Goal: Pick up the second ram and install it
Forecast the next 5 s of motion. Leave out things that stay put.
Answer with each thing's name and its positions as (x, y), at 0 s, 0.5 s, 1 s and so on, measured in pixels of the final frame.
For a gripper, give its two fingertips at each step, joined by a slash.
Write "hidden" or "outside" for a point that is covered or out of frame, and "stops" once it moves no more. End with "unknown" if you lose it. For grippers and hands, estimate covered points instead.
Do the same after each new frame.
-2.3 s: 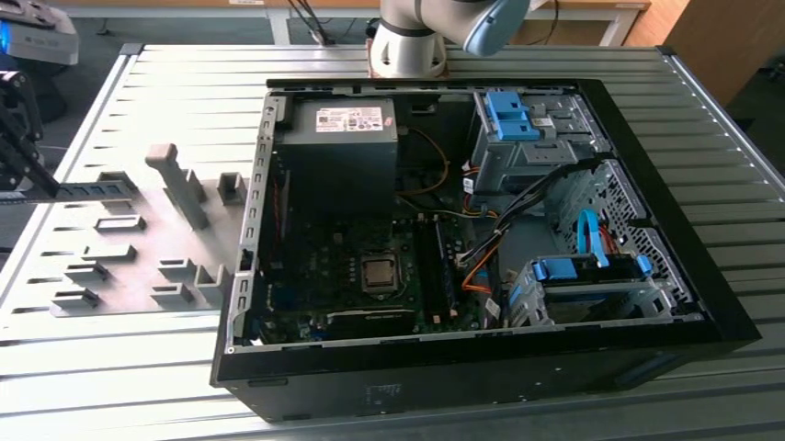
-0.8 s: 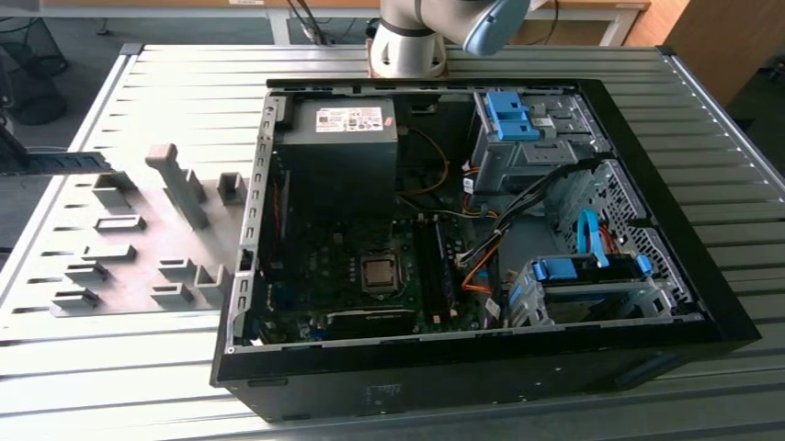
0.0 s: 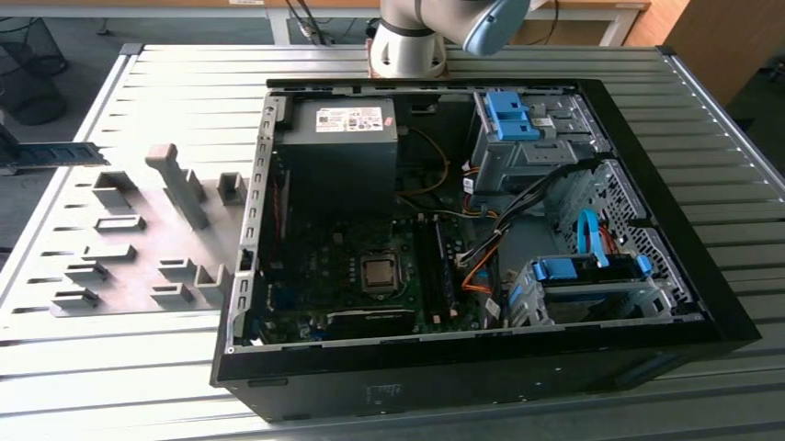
RAM stick with white label: (12, 156) (14, 156) (17, 156) (22, 156) (26, 155) (32, 154) (38, 154) (44, 154) (50, 154) (58, 154) (67, 154)
gripper: (14, 166)/(12, 170) (14, 166)/(12, 170) (18, 166)/(16, 170) (23, 166)/(21, 170) (28, 166)/(26, 169) (35, 165)/(33, 169) (40, 165)/(38, 169) (46, 165)/(44, 169) (52, 165)/(50, 169) (58, 165)/(57, 168) (65, 164)/(63, 168)

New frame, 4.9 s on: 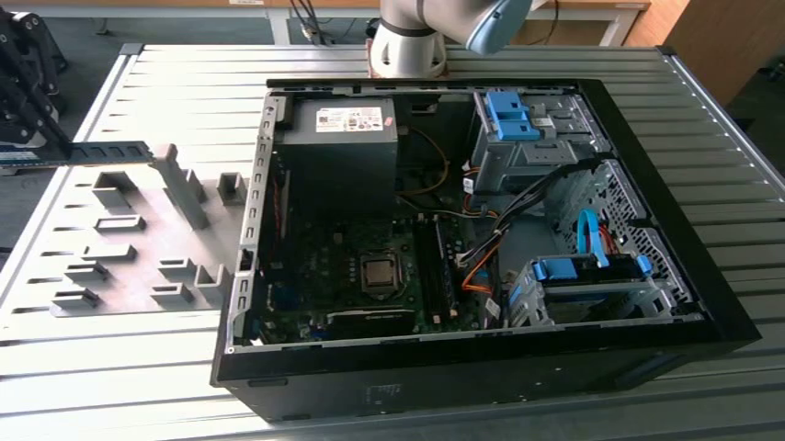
RAM stick with white label: (65, 154) (73, 154) (80, 154) (88, 153) (95, 153) (102, 153) (109, 153) (116, 152) (123, 152) (128, 152) (131, 152)
gripper: (64, 164)/(62, 168) (71, 164)/(69, 168) (78, 164)/(76, 168) (85, 164)/(84, 167) (93, 163)/(91, 167) (100, 163)/(98, 167) (107, 163)/(105, 166) (113, 163)/(112, 166) (120, 162)/(118, 166) (125, 162)/(124, 166) (127, 162)/(126, 166)

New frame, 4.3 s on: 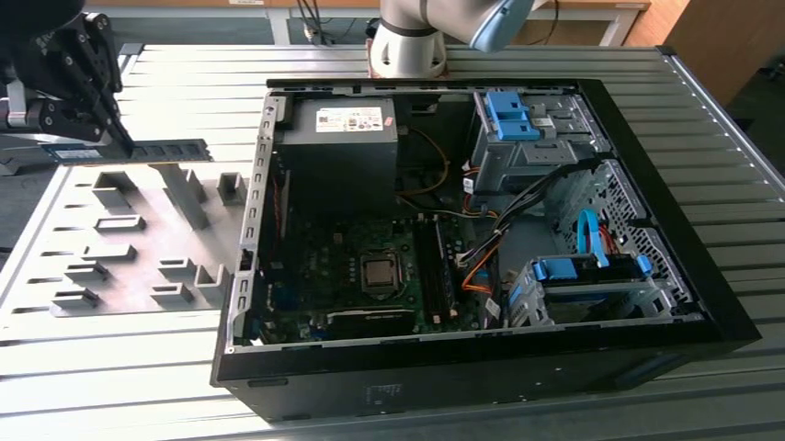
RAM stick with white label: (128, 152) (130, 152) (132, 152) (135, 152) (137, 152) (140, 152) (143, 152) (146, 152) (149, 152) stops
gripper: (123, 162)/(122, 166) (126, 162)/(124, 166) (128, 162)/(126, 166) (130, 162)/(129, 165) (134, 162)/(132, 165) (136, 162)/(135, 165) (138, 162)/(137, 165) (141, 161)/(140, 165) (144, 161)/(143, 165) stops

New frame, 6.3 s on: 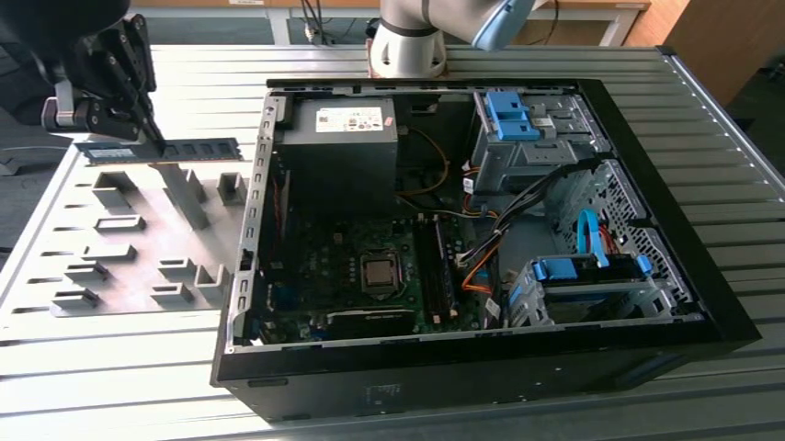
RAM stick with white label: (159, 151) (162, 151) (165, 151) (168, 151) (168, 151) (169, 151) (173, 151) (179, 151) (182, 151) (187, 151) (191, 151)
gripper: (155, 161)/(154, 165) (158, 161)/(157, 164) (161, 161)/(159, 164) (163, 161)/(162, 164) (164, 161)/(163, 164) (164, 161)/(163, 164) (167, 160)/(166, 164) (173, 160)/(172, 164) (178, 160)/(177, 164) (182, 160)/(181, 163) (186, 160)/(185, 163)

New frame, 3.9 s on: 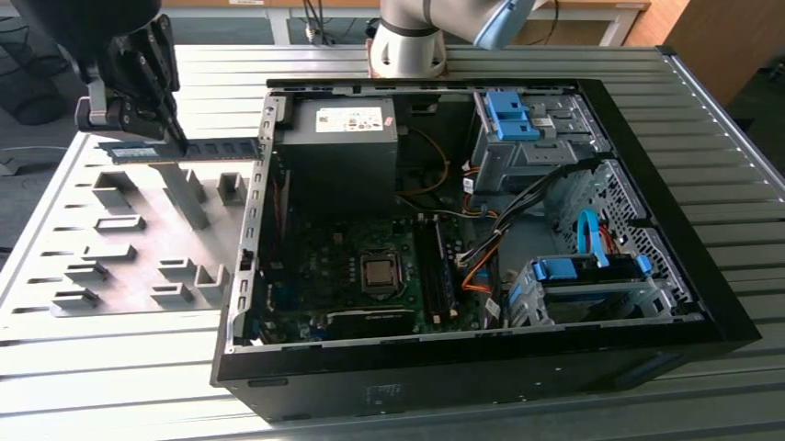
RAM stick with white label: (182, 151) (186, 151) (190, 151) (194, 151) (197, 150) (199, 149) (200, 149) (214, 149) (231, 149) (251, 148) (277, 147)
gripper: (177, 160)/(176, 164) (181, 160)/(180, 164) (186, 160)/(185, 163) (190, 160)/(189, 163) (193, 160)/(192, 163) (194, 159)/(193, 163) (195, 159)/(194, 163) (199, 159)/(198, 163) (218, 159)/(217, 162) (243, 157)/(243, 161) (269, 156)/(268, 160)

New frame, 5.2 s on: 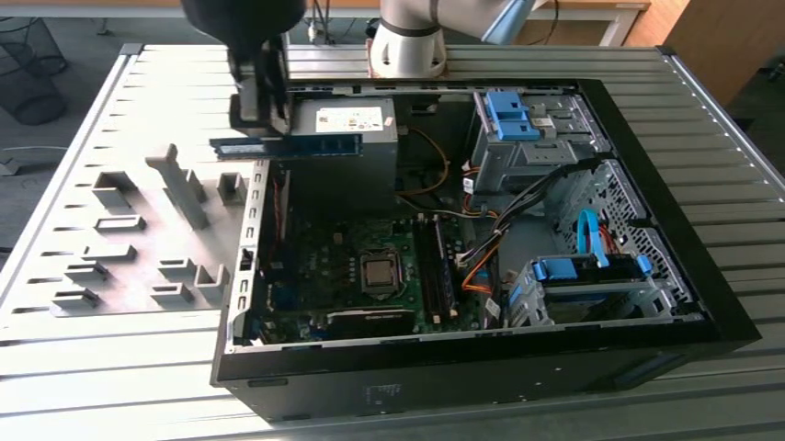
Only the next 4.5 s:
RAM stick with white label: (287, 147) (312, 147) (337, 146) (362, 146) (387, 146) (412, 147) (437, 147) (444, 147) stops
gripper: (279, 156)/(279, 160) (304, 155)/(304, 159) (329, 154)/(329, 158) (354, 154)/(354, 157) (378, 153)/(378, 157) (402, 153)/(402, 157) (425, 154)/(426, 157) (439, 154)/(440, 157) stops

